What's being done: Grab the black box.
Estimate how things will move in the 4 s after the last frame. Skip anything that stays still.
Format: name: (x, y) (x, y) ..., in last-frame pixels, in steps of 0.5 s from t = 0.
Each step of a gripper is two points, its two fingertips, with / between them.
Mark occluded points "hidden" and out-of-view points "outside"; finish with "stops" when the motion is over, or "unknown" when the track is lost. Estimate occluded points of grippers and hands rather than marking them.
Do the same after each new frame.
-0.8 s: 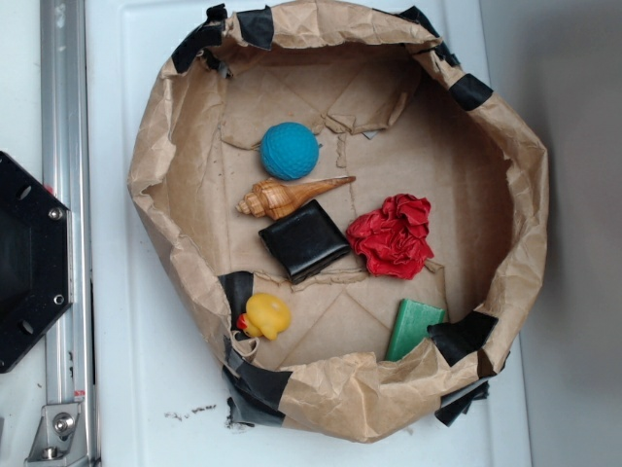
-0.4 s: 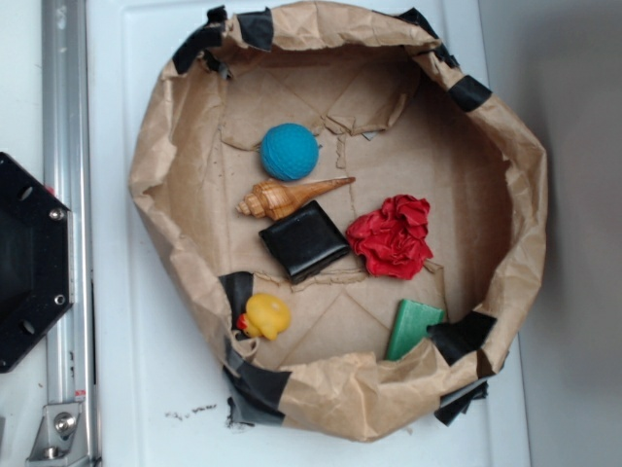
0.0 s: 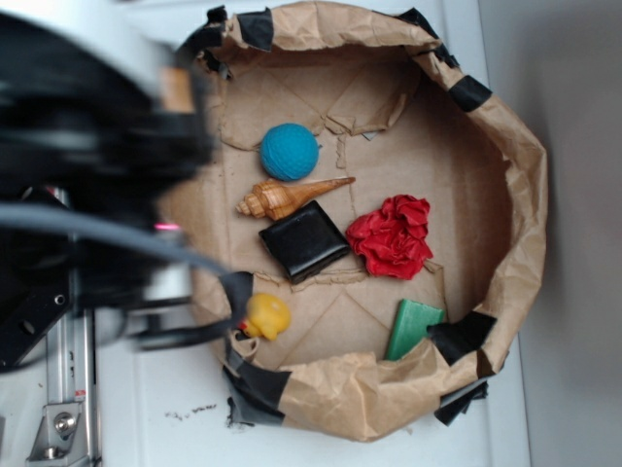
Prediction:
yellow rubber duck: (265, 316) (265, 316) (265, 316) (265, 316) (265, 316) (265, 316) (265, 316) (261, 320) (254, 326)
robot gripper: (102, 199)/(180, 185) (163, 204)/(241, 191) (224, 208)/(301, 197) (251, 212)/(330, 203) (270, 226)/(350, 219) (281, 233)/(359, 232) (282, 236)/(353, 239) (271, 219)/(341, 221) (259, 188)/(332, 188)

